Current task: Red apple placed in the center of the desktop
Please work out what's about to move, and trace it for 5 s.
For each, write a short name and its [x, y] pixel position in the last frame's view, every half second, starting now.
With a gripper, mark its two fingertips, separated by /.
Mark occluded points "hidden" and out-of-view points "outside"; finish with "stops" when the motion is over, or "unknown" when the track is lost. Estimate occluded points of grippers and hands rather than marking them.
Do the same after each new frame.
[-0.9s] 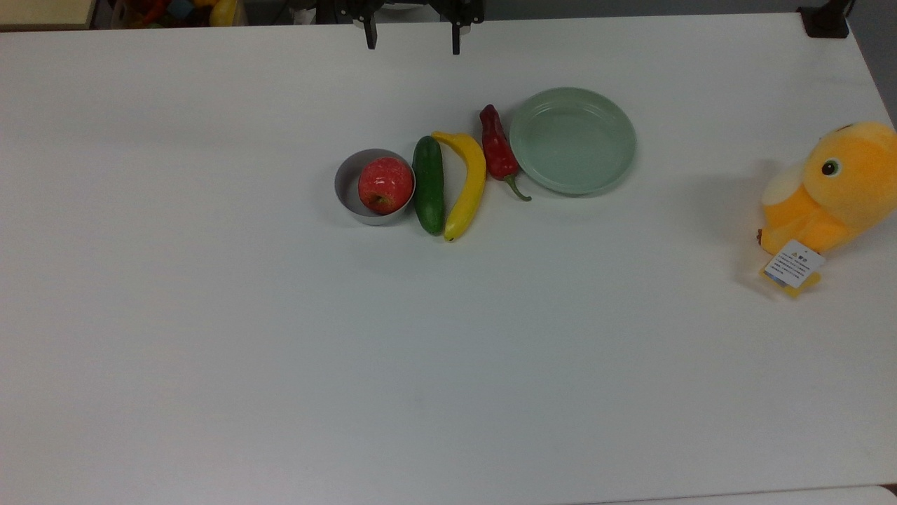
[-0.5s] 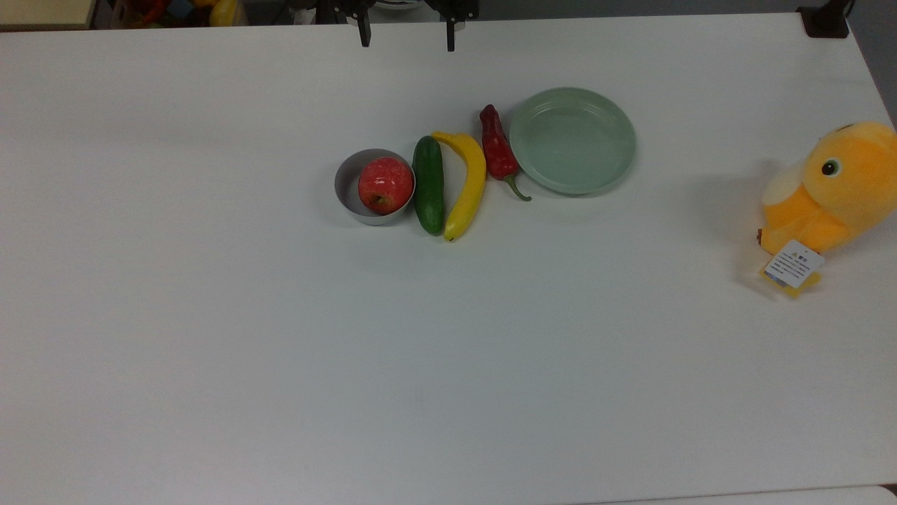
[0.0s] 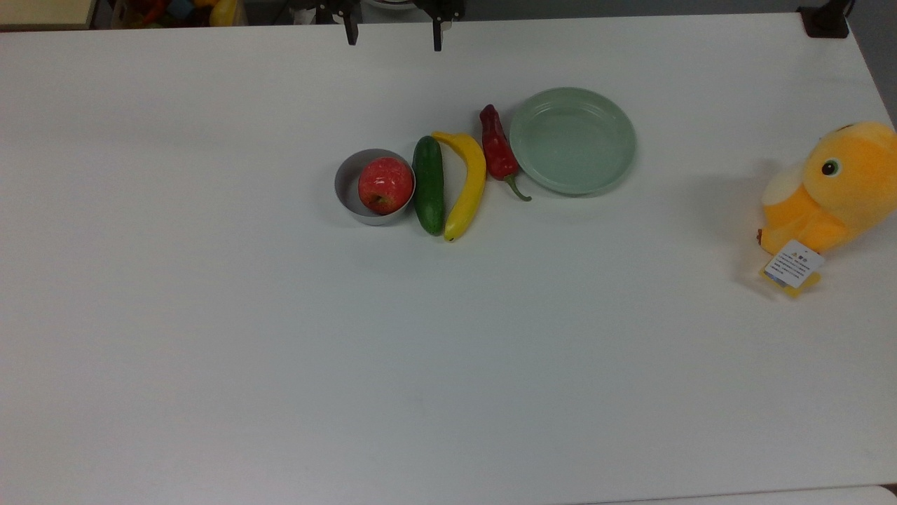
red apple: [385, 185] [385, 185] [385, 185] [385, 185] [385, 185] [385, 185] [384, 187] [382, 187] [381, 189] [373, 157] [400, 187]
gripper: [357, 41]/[434, 46] [364, 60]/[438, 66] [364, 153]/[433, 161] [353, 156]/[418, 166] [340, 158]/[401, 170] [345, 172]/[405, 183] [355, 184]/[414, 194] [359, 194]/[416, 203] [364, 198]/[410, 205] [353, 164]/[401, 169] [366, 183]/[419, 187]

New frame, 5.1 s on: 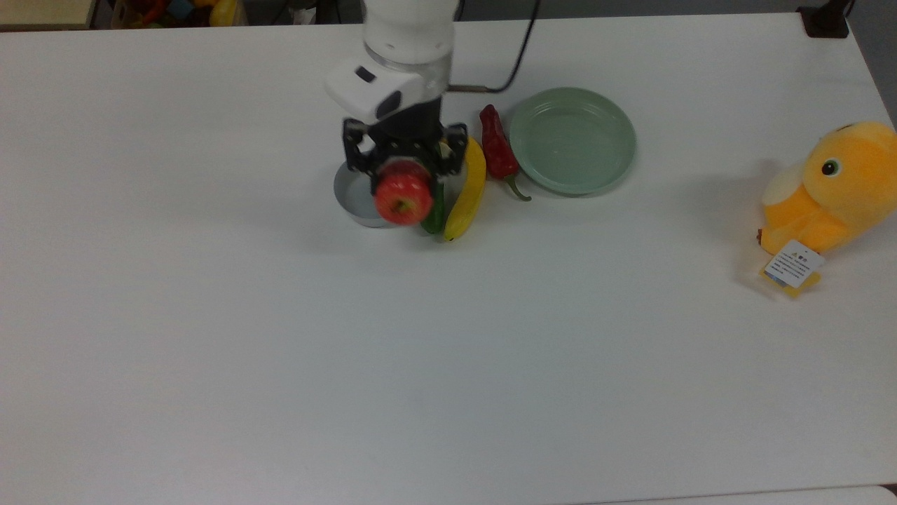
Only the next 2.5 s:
red apple: [404, 192] [466, 275] [468, 298] [475, 311] stops
gripper: [374, 193]/[428, 197] [447, 287]/[499, 289] [444, 304]/[505, 307] [437, 304]/[504, 307] [410, 236]/[475, 247] [432, 115]/[505, 122]

